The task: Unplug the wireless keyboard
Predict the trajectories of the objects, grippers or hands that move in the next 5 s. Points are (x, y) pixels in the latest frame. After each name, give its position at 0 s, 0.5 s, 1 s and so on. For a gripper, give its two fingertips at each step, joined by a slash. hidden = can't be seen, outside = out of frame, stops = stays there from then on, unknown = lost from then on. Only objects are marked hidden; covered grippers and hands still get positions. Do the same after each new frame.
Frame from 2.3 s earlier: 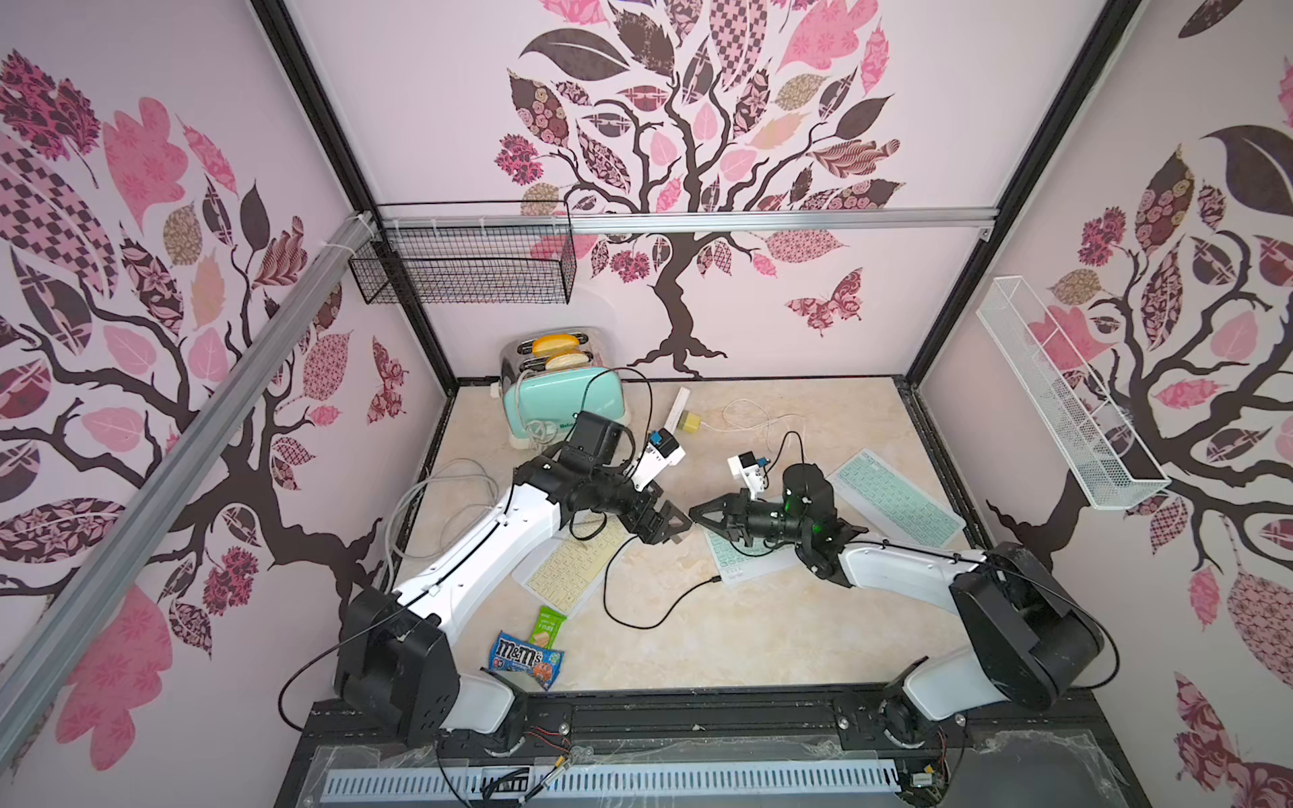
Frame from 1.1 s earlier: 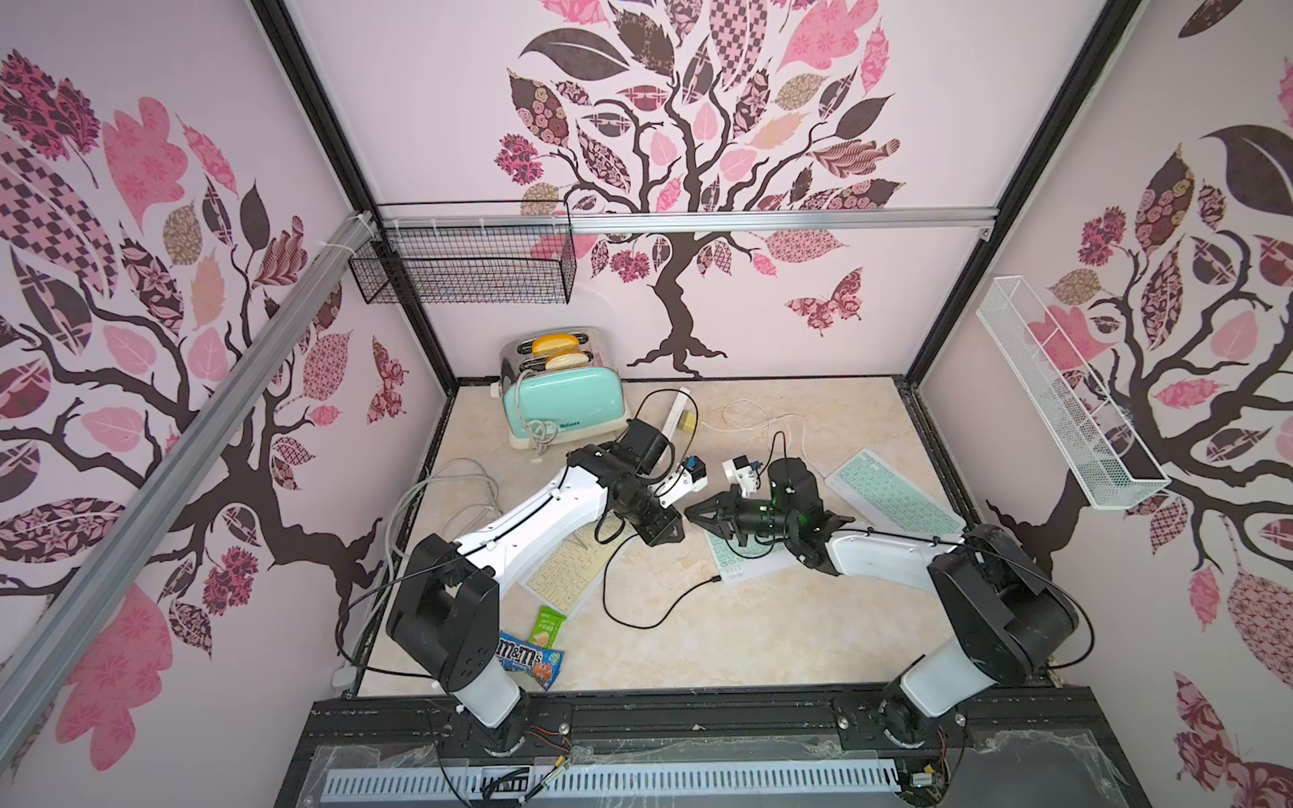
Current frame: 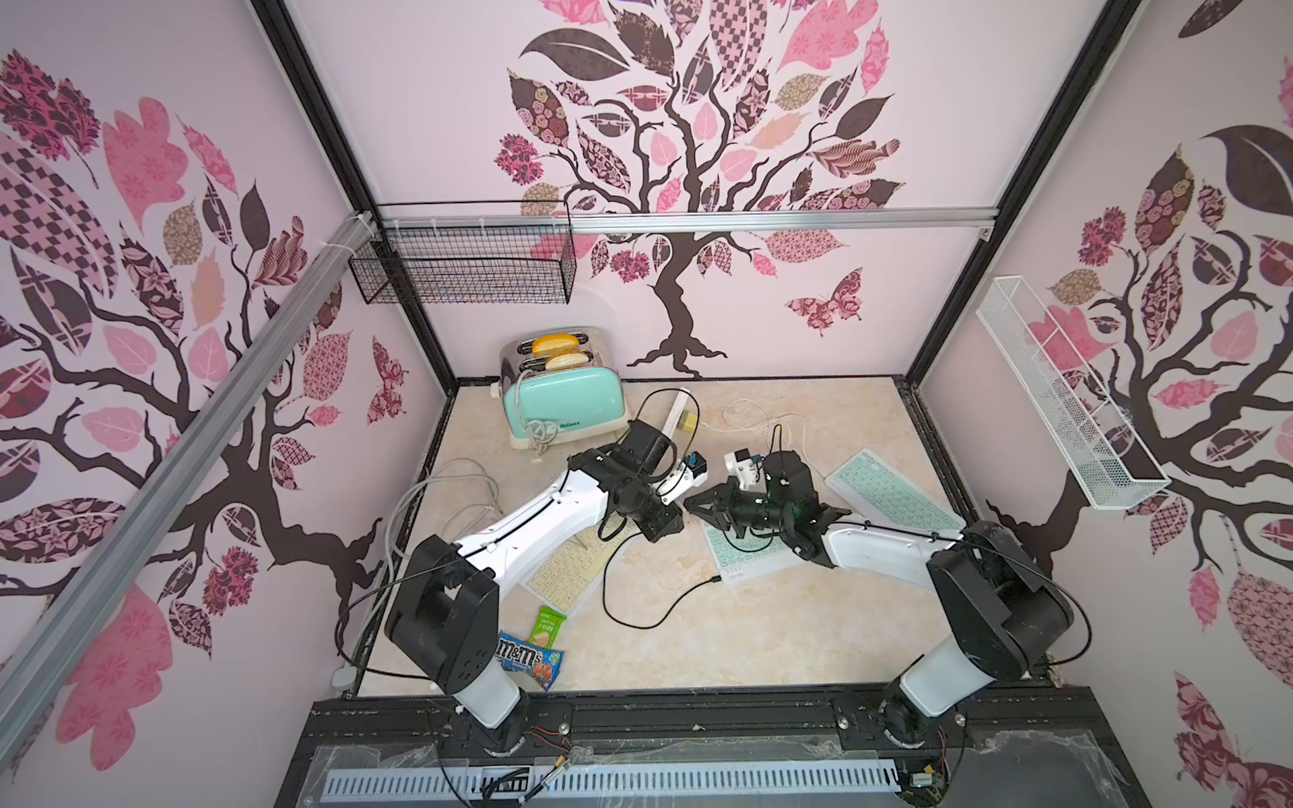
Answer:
robot's left gripper: (671, 519)/(679, 529) (665, 534)/(673, 544) (643, 541)/(653, 549) (623, 527)/(634, 534) (632, 515)/(643, 522) (658, 500)/(668, 506) (668, 501)/(678, 508) (668, 503)/(678, 510) (665, 498)/(675, 505) (661, 497)/(680, 512) (670, 481)/(692, 499)
robot's right gripper: (686, 501)/(687, 503) (720, 471)/(721, 473) (740, 473)/(741, 474) (674, 585)/(677, 585) (678, 570)/(707, 562) (725, 517)/(759, 516) (741, 526)/(776, 529) (745, 527)/(781, 532) (758, 526)/(795, 534) (759, 534)/(797, 542) (760, 541)/(798, 551)

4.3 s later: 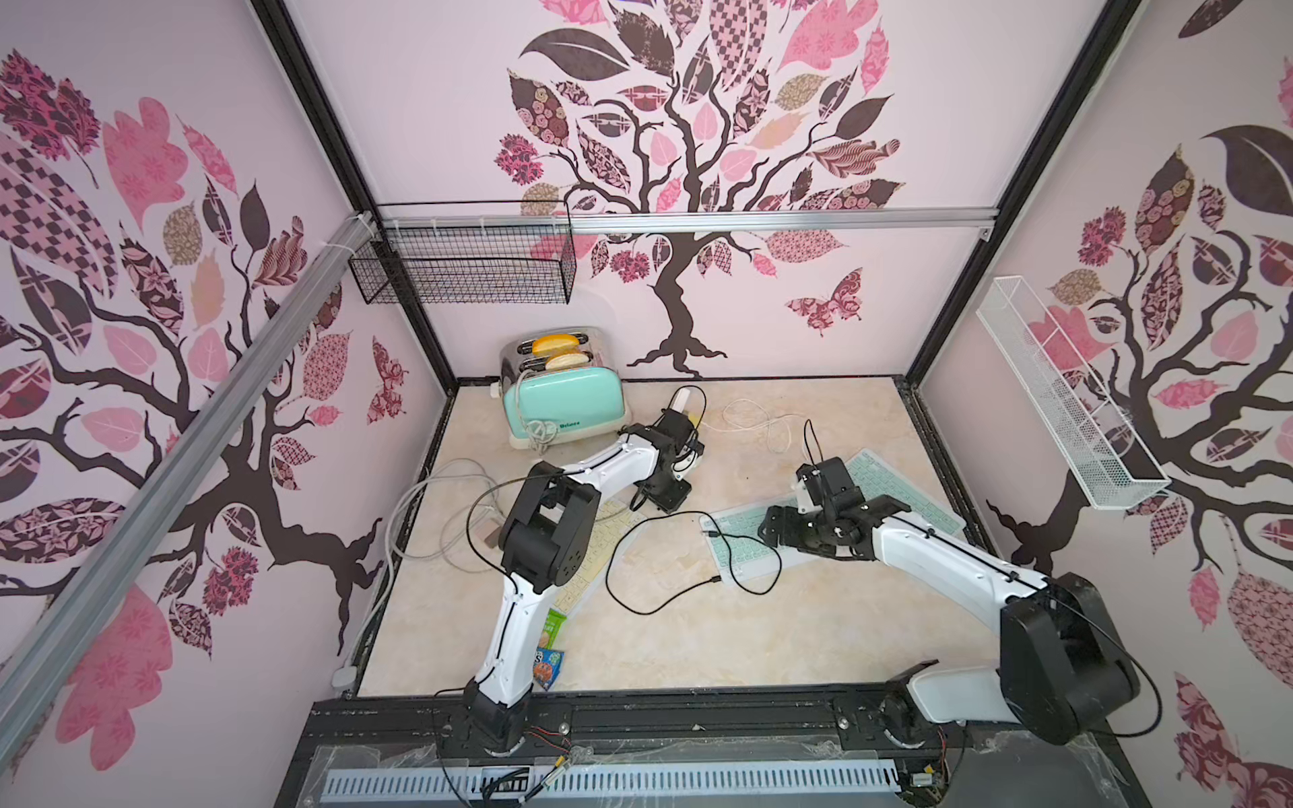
mint and white keyboard: (770, 535) (770, 535) (770, 535) (770, 535) (770, 535) (771, 534) (772, 530) (773, 528) (775, 524) (790, 518) (824, 484)
black charging cable: (685, 564) (685, 564) (685, 564) (685, 564) (686, 564) (688, 564) (698, 561) (703, 560) (711, 560) (716, 561) (730, 553)
robot's left gripper: (661, 496)/(675, 507) (664, 483)/(688, 501) (690, 554)/(703, 576) (698, 574)/(705, 590) (710, 574)/(714, 584) (714, 576)/(716, 580) (723, 570)/(724, 574) (728, 564)/(730, 568) (737, 565)/(739, 568) (750, 565)/(752, 568) (749, 557)/(764, 570)
robot's right gripper: (759, 532)/(797, 540) (759, 538)/(796, 547) (767, 536)/(803, 548) (770, 539)/(806, 551) (776, 535)/(812, 548) (778, 532)/(814, 547) (802, 525)/(825, 557) (796, 523)/(802, 557) (798, 522)/(800, 543) (805, 516)/(805, 522) (832, 484)/(833, 486)

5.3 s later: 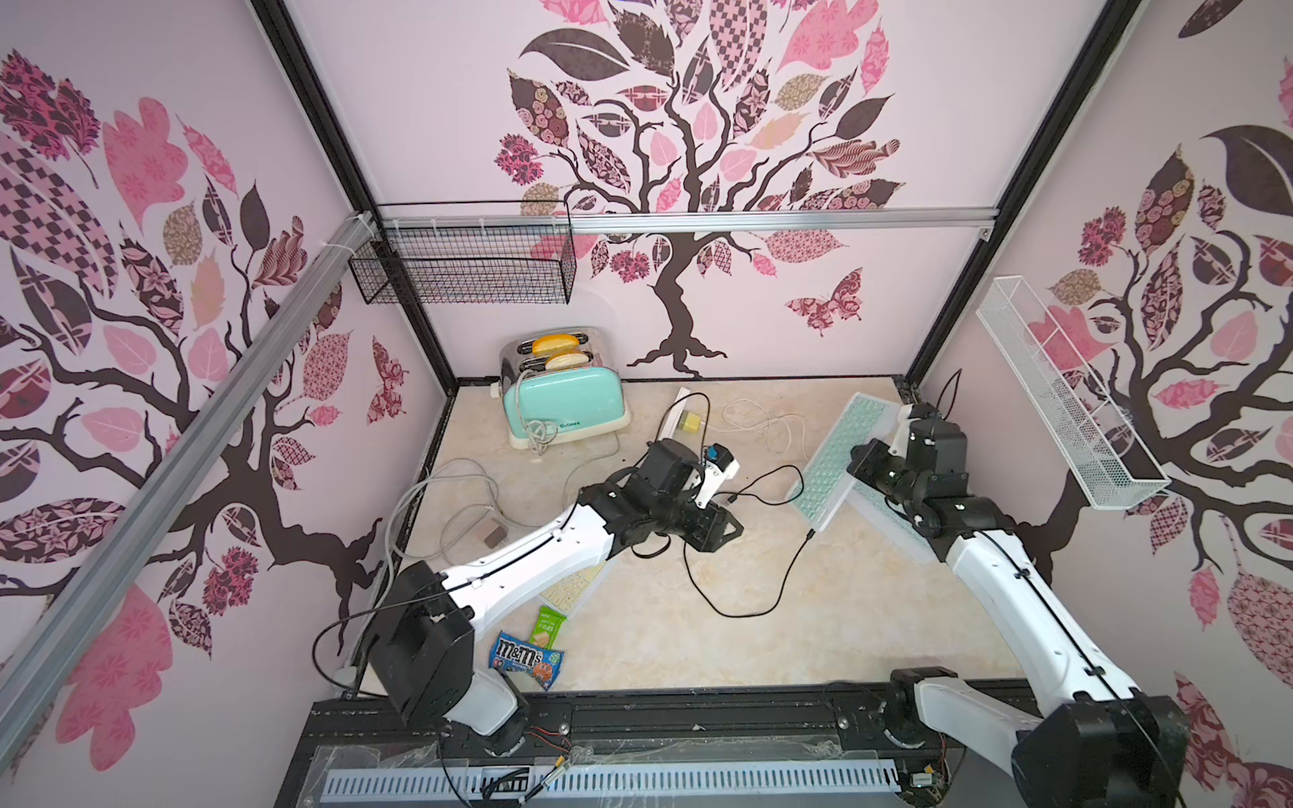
mint and white keyboard: (847, 459) (803, 450) (760, 442) (717, 434) (694, 407) (674, 385) (669, 382) (651, 378) stops
black charging cable: (739, 547) (737, 541) (734, 535) (731, 529) (732, 523) (733, 516) (733, 511) stops
robot's left gripper: (724, 520)/(742, 533) (695, 492)/(716, 503) (680, 448)/(695, 452) (690, 454)/(693, 455) (688, 443)/(689, 443) (663, 407)/(664, 407) (658, 403)/(659, 402) (646, 399)/(647, 398) stops
robot's right gripper: (851, 450)/(854, 451) (837, 405)/(839, 406) (778, 405)/(777, 406) (743, 416)/(743, 416) (740, 401)/(736, 410) (743, 448)/(742, 456) (731, 436)/(728, 444) (736, 438)/(732, 449) (721, 445)/(719, 454) (716, 432)/(714, 438) (714, 431)/(713, 433)

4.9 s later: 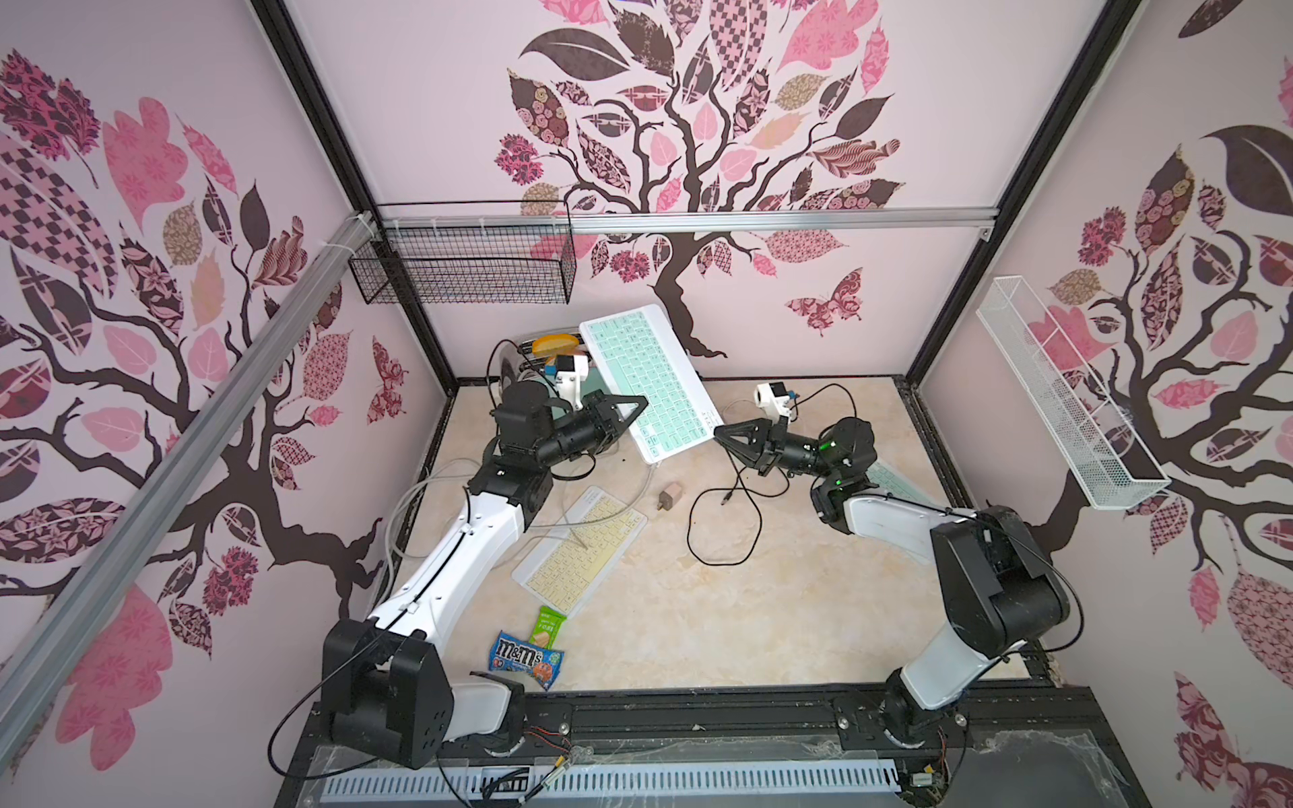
mint and white keyboard: (651, 384) (649, 384) (647, 382) (646, 379) (641, 379) (628, 381) (620, 383) (594, 377) (562, 374) (585, 407) (606, 434)
black charging cable: (729, 505) (731, 503) (731, 502) (730, 502) (728, 501) (724, 501) (721, 503) (724, 511) (733, 526) (735, 541) (729, 551)
robot's left gripper: (646, 403)/(647, 402) (641, 400)/(641, 399) (640, 398)/(640, 397) (632, 398)/(633, 397) (627, 391)/(627, 390) (615, 398)/(615, 396) (602, 398)/(602, 397) (559, 384)/(559, 382) (555, 384)/(555, 382) (585, 431)/(586, 430) (597, 448)/(598, 447)
robot's right gripper: (714, 432)/(712, 435) (716, 427)/(715, 429) (716, 426)/(715, 427) (712, 429)/(711, 431) (710, 425)/(709, 426) (697, 433)/(697, 434) (685, 431)/(685, 432) (691, 457)/(690, 458) (734, 469)/(735, 469) (737, 545)/(739, 546) (739, 524)/(764, 530)

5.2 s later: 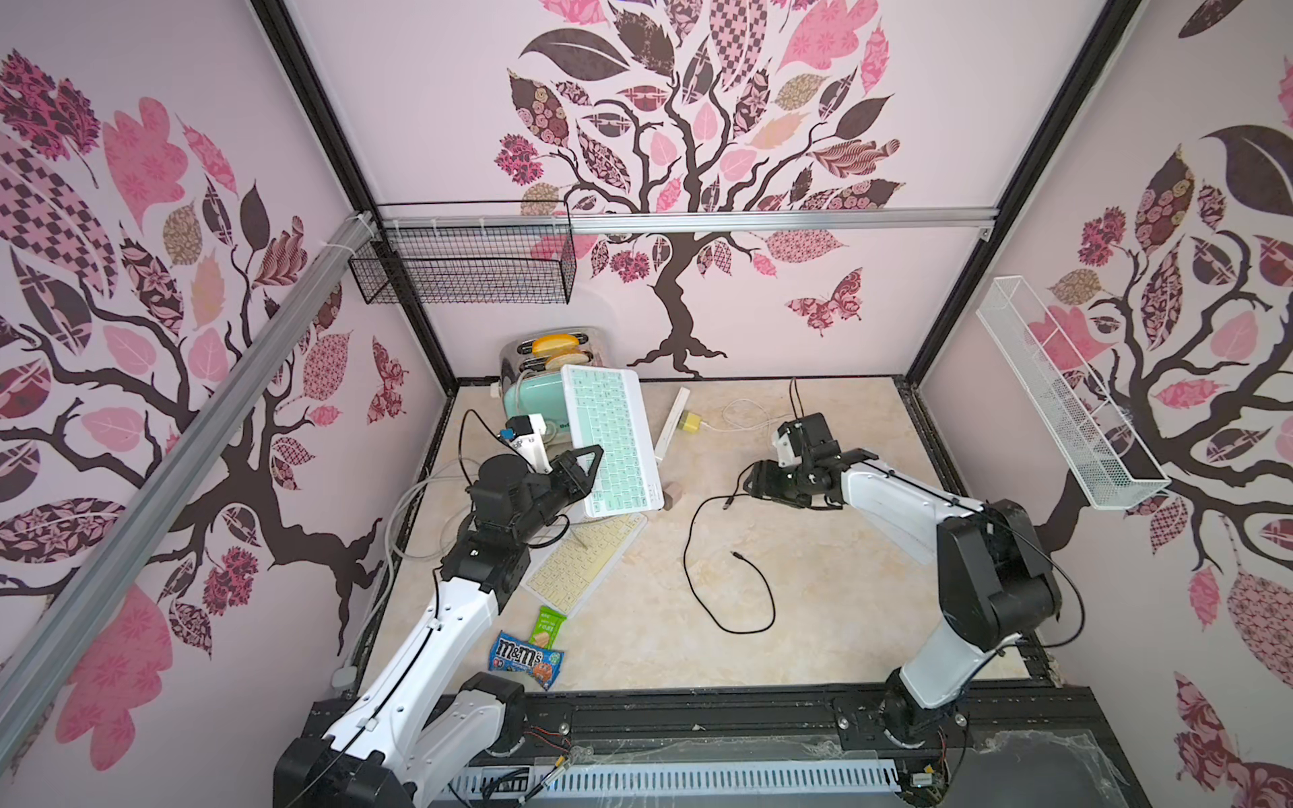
mint and white keyboard: (612, 440) (620, 450) (627, 457) (648, 455) (662, 442) (678, 450) (723, 487) (730, 537) (726, 557) stops
black charging cable: (727, 551) (725, 556) (712, 581) stops
robot's left gripper: (600, 451)/(602, 450) (606, 460)/(607, 459) (612, 466)/(614, 465) (632, 466)/(634, 466) (645, 446)/(646, 445) (648, 449)/(648, 448) (620, 462)/(634, 454) (616, 472)/(633, 469) (617, 471)/(640, 471) (635, 453)/(662, 461) (644, 443)/(668, 453)
robot's right gripper: (743, 488)/(769, 495) (738, 493)/(760, 500) (707, 544)/(727, 552) (715, 479)/(733, 491) (702, 434)/(701, 452) (697, 436)/(696, 438) (741, 472)/(741, 474) (761, 530)/(762, 532) (757, 545)/(770, 563) (772, 547)/(793, 563) (766, 542)/(787, 557)

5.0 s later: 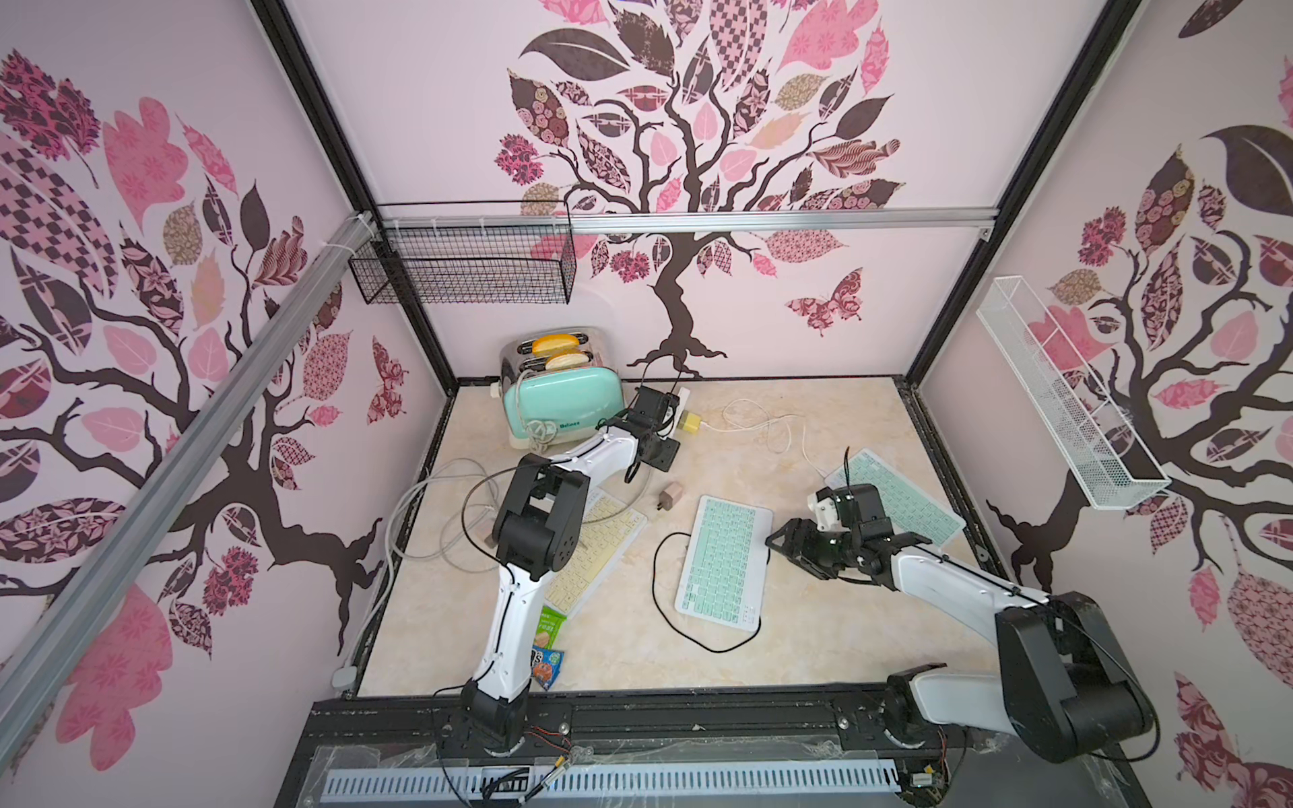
white power strip: (671, 426) (673, 426) (675, 410) (685, 434) (679, 444) (676, 447) (675, 448) (673, 453) (671, 445) stops
robot's left gripper: (644, 443)/(668, 453) (650, 451)/(660, 455) (653, 443)/(665, 446) (668, 468)/(680, 471) (664, 477)/(676, 479) (663, 478)/(675, 480) (661, 480)/(675, 482) (646, 451)/(681, 450) (656, 451)/(683, 444) (668, 453)/(687, 446) (675, 451)/(685, 445)
robot's right gripper: (766, 542)/(787, 557) (758, 529)/(778, 545) (731, 464)/(744, 486) (710, 439)/(721, 464) (704, 421)/(709, 441) (699, 427)/(701, 440) (697, 429)/(698, 437) (694, 433)/(695, 441) (692, 420)/(691, 427) stops

